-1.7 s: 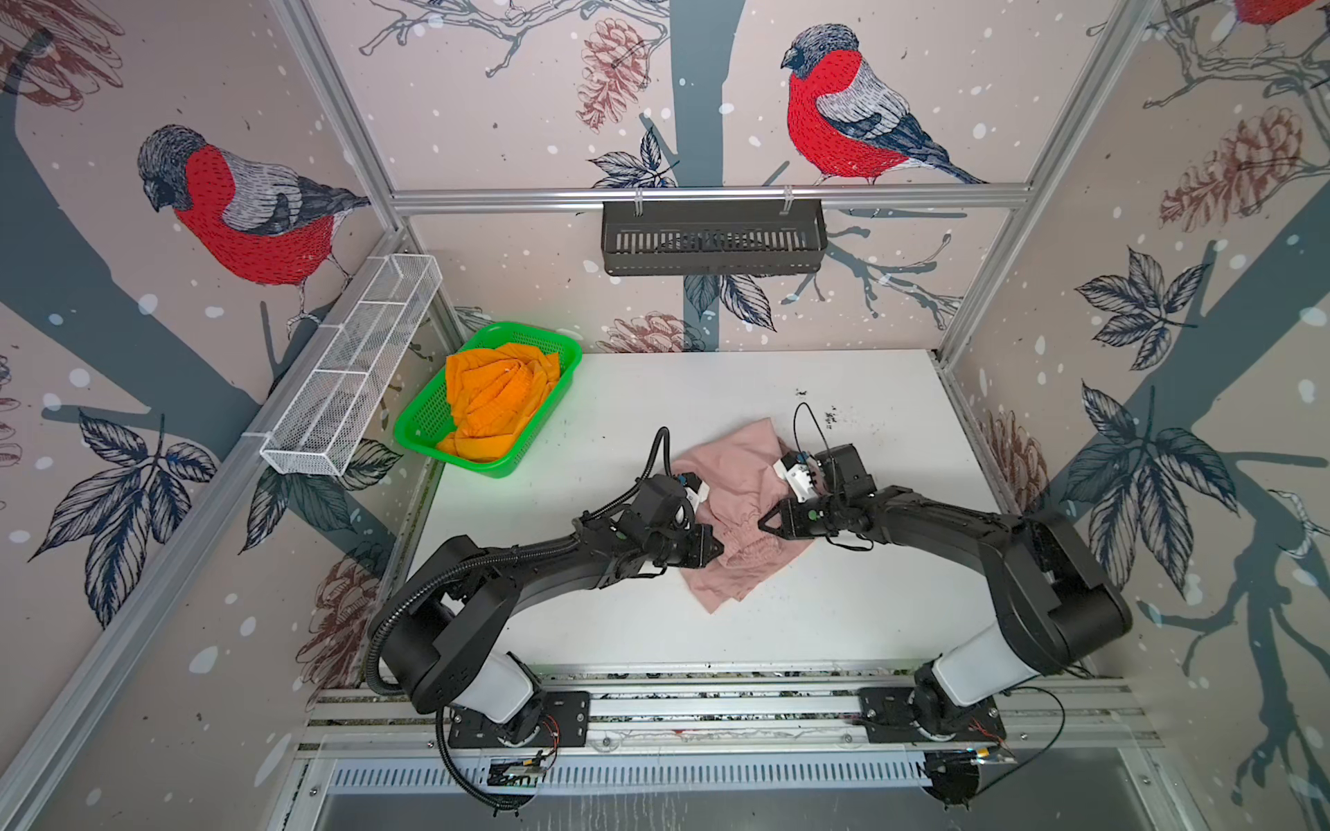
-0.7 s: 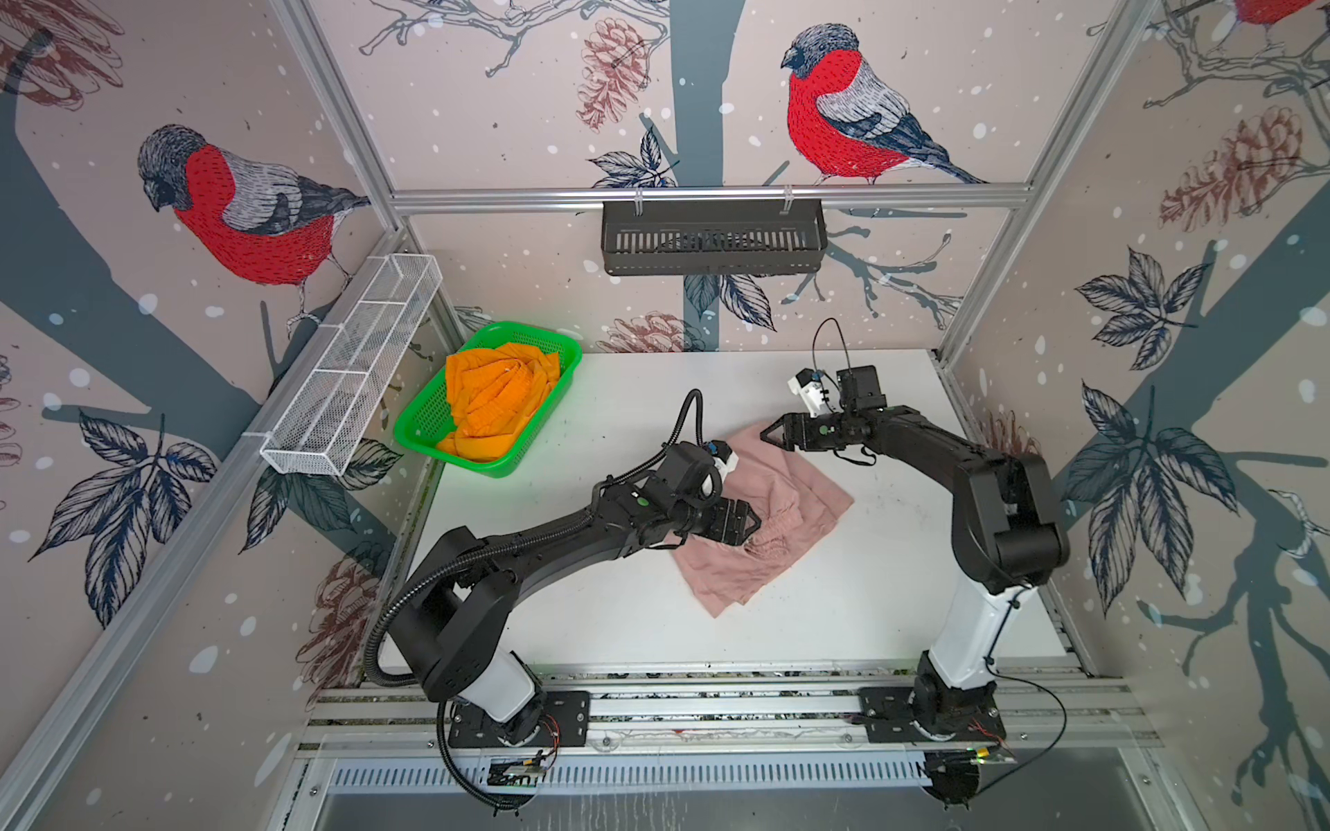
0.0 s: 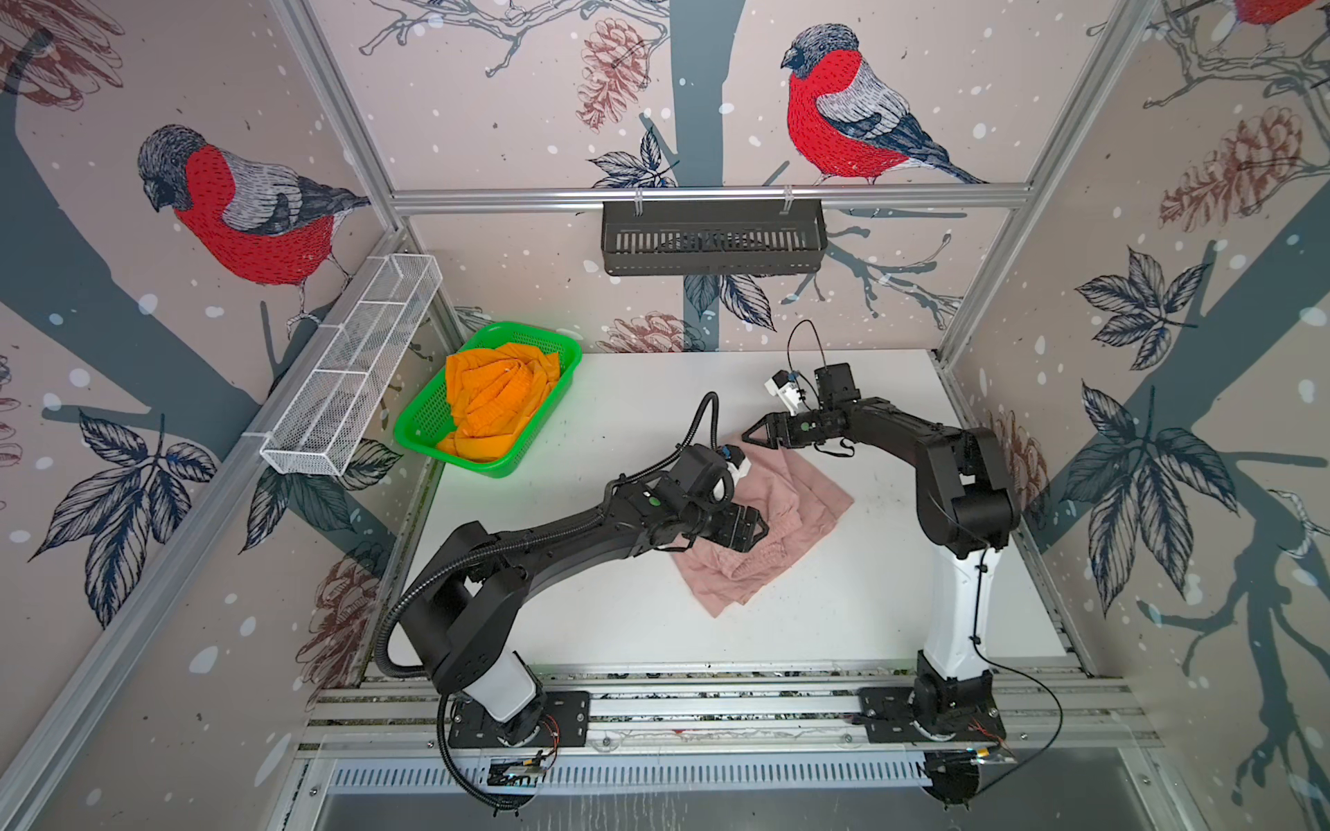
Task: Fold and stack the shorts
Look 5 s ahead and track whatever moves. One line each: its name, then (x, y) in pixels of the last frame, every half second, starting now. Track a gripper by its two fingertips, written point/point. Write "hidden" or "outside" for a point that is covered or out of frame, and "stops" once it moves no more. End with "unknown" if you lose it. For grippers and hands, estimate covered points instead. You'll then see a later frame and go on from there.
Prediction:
pink shorts: (758, 513) (755, 513) (752, 513) (752, 513) (744, 513) (742, 513) (750, 500) (798, 435) (840, 415) (868, 407) (877, 405)
robot's left gripper: (732, 519)/(767, 532) (745, 566)/(770, 579) (750, 523)/(793, 544) (666, 505)/(714, 515) (622, 504)/(671, 506) (608, 480)/(657, 480) (599, 483)/(648, 482) (593, 480)/(641, 476) (573, 454)/(621, 443) (543, 426)/(594, 414) (490, 397)/(542, 382)
robot's right gripper: (742, 438)/(759, 438) (734, 428)/(749, 428) (753, 412)/(777, 412) (742, 449)/(757, 445) (743, 481)/(758, 479) (723, 490)/(757, 469) (729, 524)/(763, 502) (781, 443)/(817, 438) (832, 409)/(868, 407) (846, 384)/(885, 383) (763, 433)/(798, 423)

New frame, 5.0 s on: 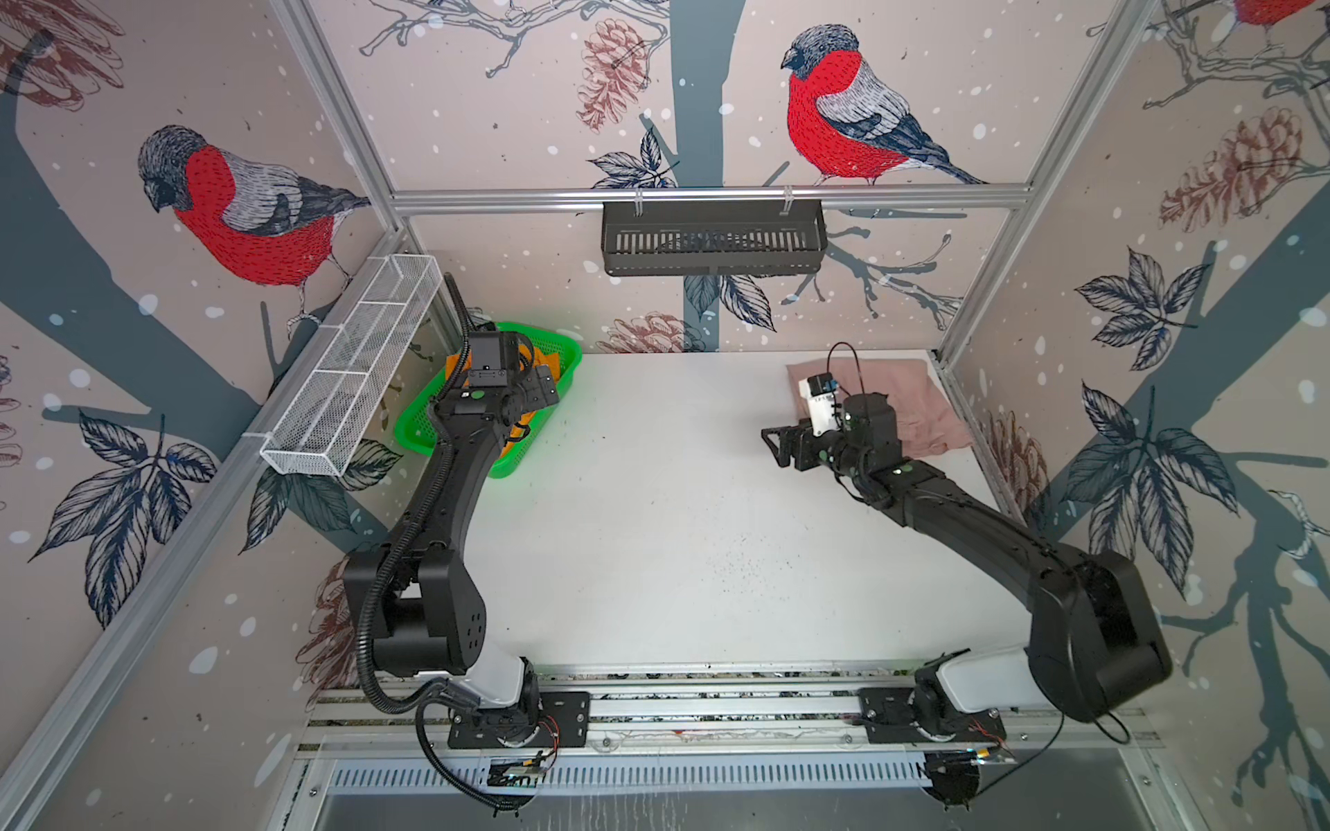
orange shorts: (497, 397) (497, 397) (497, 397) (506, 398) (512, 395) (555, 375) (625, 386) (666, 463) (690, 509) (688, 506) (664, 492)
robot's left gripper: (490, 397)/(542, 382) (467, 413)/(516, 397) (488, 416)/(531, 401) (513, 422)/(524, 417) (504, 361)/(506, 361) (547, 276)/(550, 275) (649, 336)/(651, 337) (659, 423)/(703, 439) (564, 410)/(616, 405) (532, 439)/(584, 426) (501, 433)/(554, 416)
robot's right gripper: (763, 433)/(798, 423) (736, 459)/(769, 442) (719, 477)/(749, 457) (722, 483)/(752, 462) (719, 484)/(748, 465) (711, 478)/(739, 459) (716, 469)/(745, 452) (761, 462)/(796, 453) (655, 458)/(691, 436) (645, 471)/(676, 448) (616, 410)/(618, 408)

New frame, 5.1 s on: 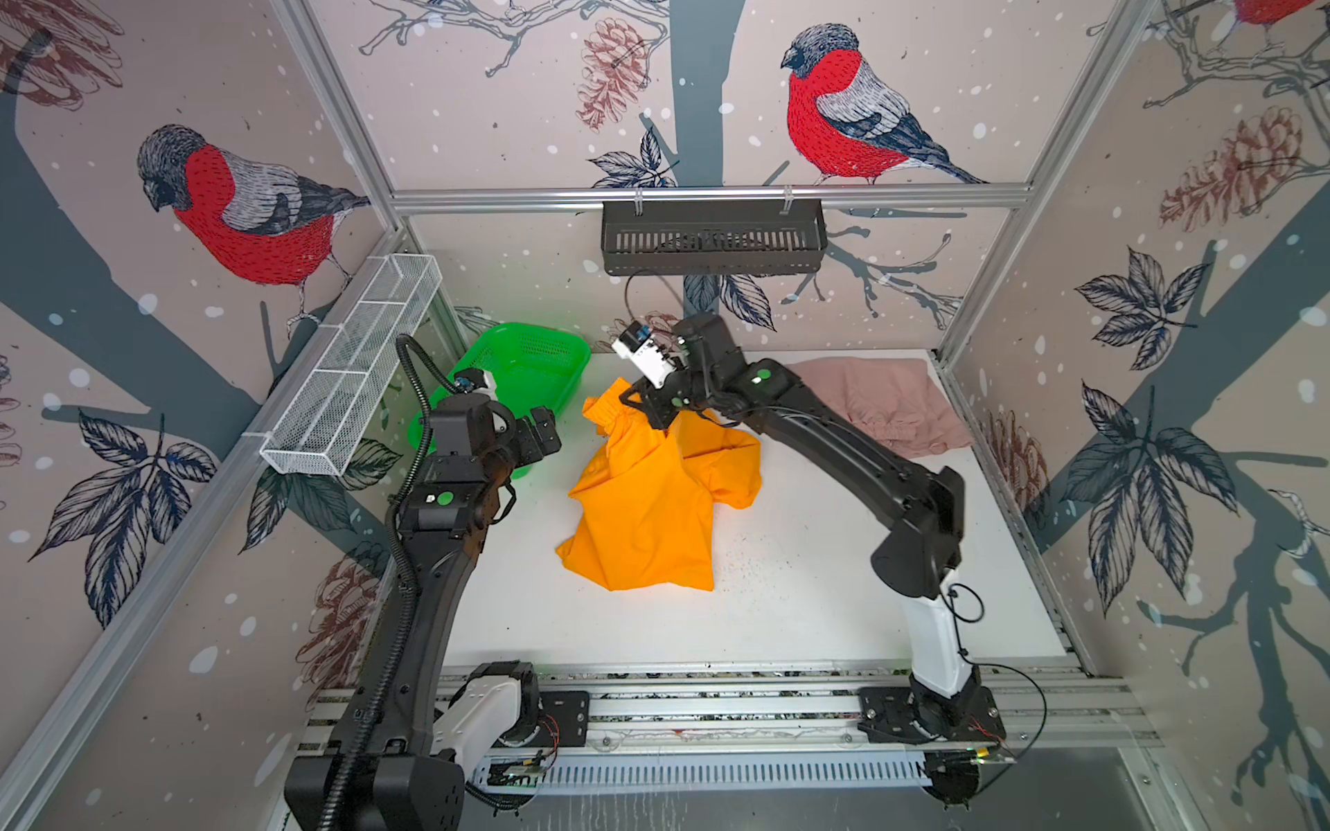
orange shorts: (657, 488) (684, 499) (691, 504) (696, 509) (696, 510) (696, 511) (701, 511) (705, 509) (711, 504) (727, 478) (734, 452)
robot's left gripper: (497, 431)/(551, 414) (563, 425)/(611, 423) (623, 468)/(666, 475) (642, 480)/(680, 493) (640, 478)/(677, 488) (639, 486)/(679, 494) (630, 491)/(672, 504) (651, 489)/(690, 516) (665, 492)/(689, 511) (680, 468)/(682, 470) (640, 362)/(643, 364)
robot's right gripper: (622, 399)/(623, 397) (727, 424)/(728, 421) (744, 439)/(748, 436) (760, 432)/(774, 426) (773, 469)/(806, 460) (762, 517)/(797, 505) (786, 483)/(788, 482) (779, 472)/(782, 472) (780, 474)/(782, 474) (790, 454)/(792, 454) (800, 366)/(803, 365)

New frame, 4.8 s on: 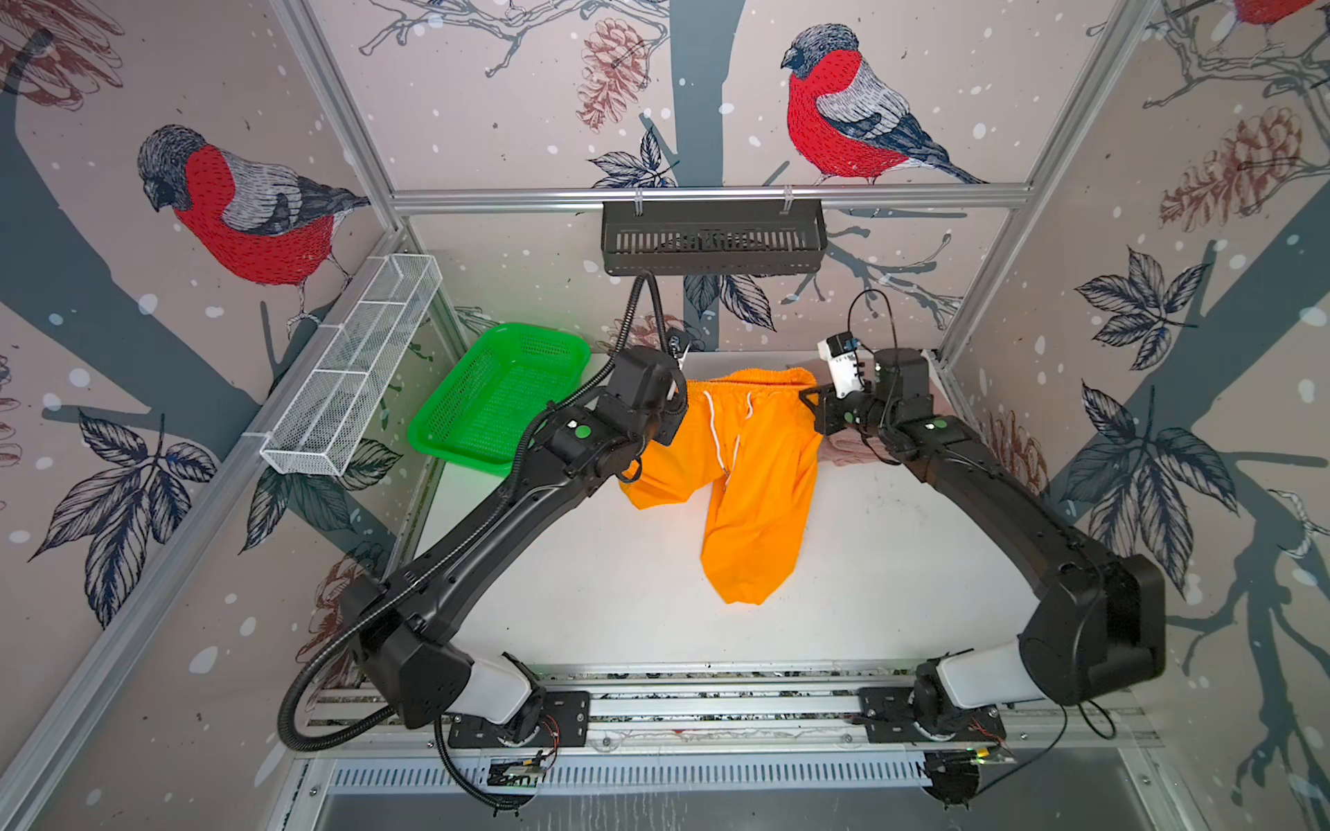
orange shorts: (738, 461) (727, 432) (723, 423) (738, 477) (728, 472) (724, 474) (721, 476) (725, 477) (738, 480) (729, 488) (734, 490)
robot's left gripper: (658, 389)/(661, 390) (603, 327)/(607, 329) (578, 325)/(582, 327) (622, 328)/(625, 329) (632, 354)/(634, 354) (608, 343)/(650, 358) (594, 460)/(641, 463) (635, 544)/(680, 554) (672, 582)/(717, 599) (657, 456)/(707, 467) (705, 398)/(742, 421)
robot's right gripper: (802, 394)/(805, 393) (814, 330)/(816, 329) (851, 343)/(853, 340) (812, 336)/(814, 335) (771, 368)/(772, 367) (756, 358)/(777, 353) (791, 464)/(821, 465) (770, 501)/(804, 499) (744, 472)/(777, 464) (734, 529)/(770, 517) (740, 564)/(781, 555)

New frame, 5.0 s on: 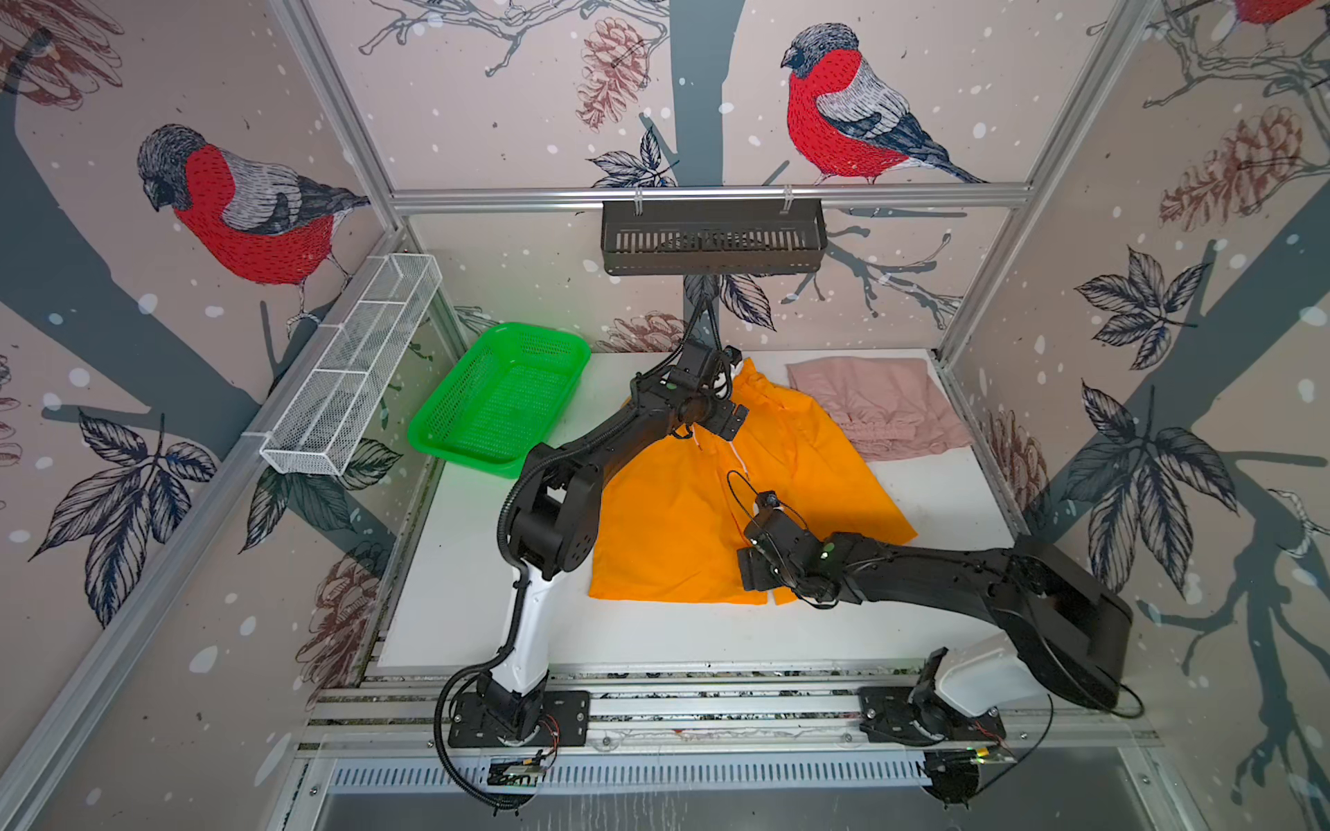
orange shorts: (734, 490) (724, 493) (715, 496) (706, 497) (706, 497) (705, 492) (713, 487) stops
robot's left gripper: (705, 398)/(742, 421) (684, 419)/(718, 437) (630, 432)/(668, 442) (606, 434)/(646, 438) (618, 465)/(661, 462) (657, 533)/(700, 542) (725, 557)/(764, 577) (779, 517)/(822, 537) (679, 414)/(724, 428) (672, 385)/(708, 401) (645, 395)/(682, 407)
robot's right gripper: (740, 564)/(781, 555) (747, 565)/(787, 558) (755, 540)/(796, 535) (854, 498)/(896, 516) (855, 495)/(883, 509) (855, 456)/(856, 456) (853, 405)/(855, 405) (856, 382)/(882, 388) (861, 439)/(899, 454) (780, 548)/(816, 554) (798, 559)/(800, 560)

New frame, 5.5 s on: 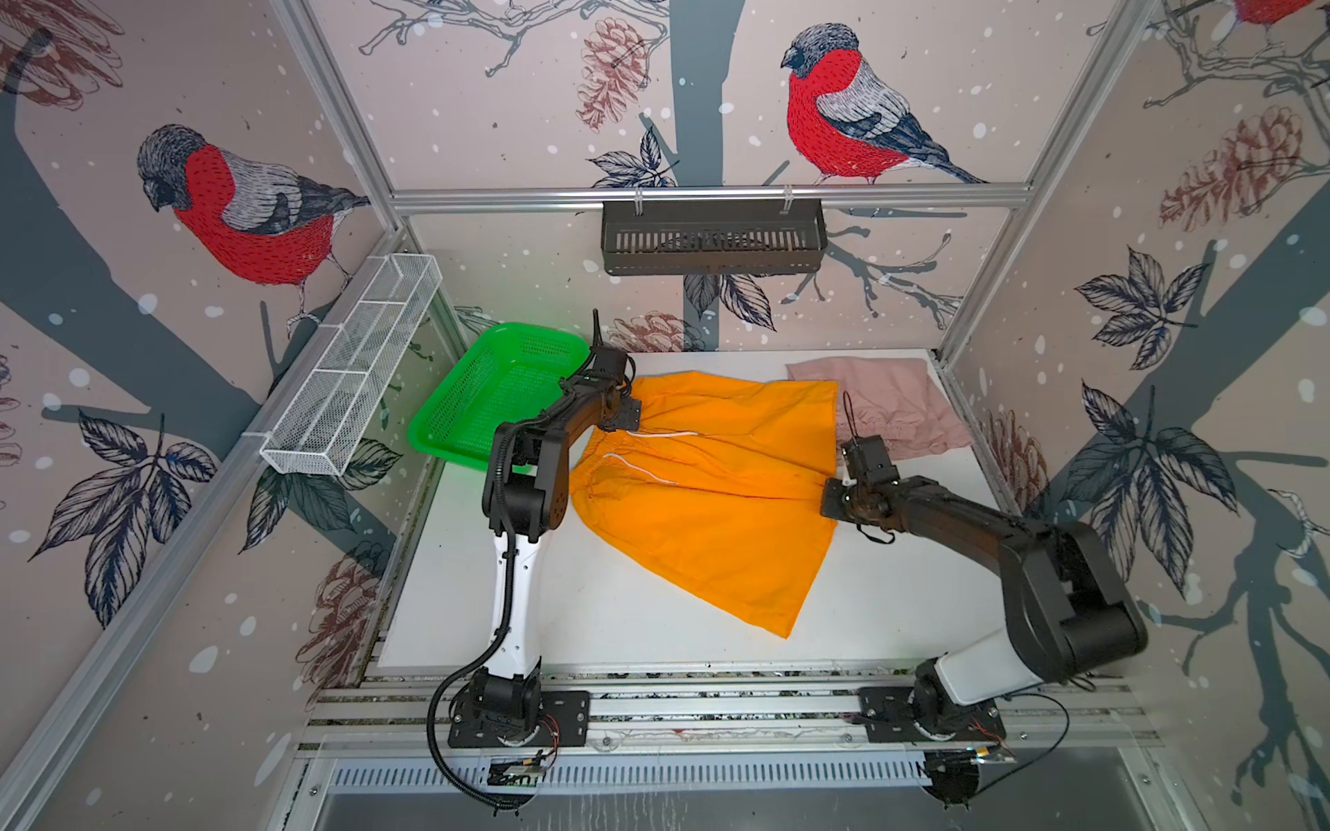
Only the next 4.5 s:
robot's left gripper: (587, 414)/(628, 418) (582, 410)/(625, 410) (562, 431)/(610, 421) (529, 513)/(573, 489) (544, 517)/(584, 491) (549, 517)/(587, 495) (558, 506)/(580, 495) (568, 490)/(570, 489) (566, 469)/(567, 469) (555, 501)/(556, 501)
robot's right gripper: (831, 503)/(833, 504) (819, 457)/(848, 462) (814, 502)/(848, 509) (805, 592)/(838, 603) (793, 606)/(822, 615) (803, 593)/(808, 595) (807, 586)/(808, 586) (818, 561)/(819, 561) (859, 519)/(861, 519) (883, 495)/(885, 495)

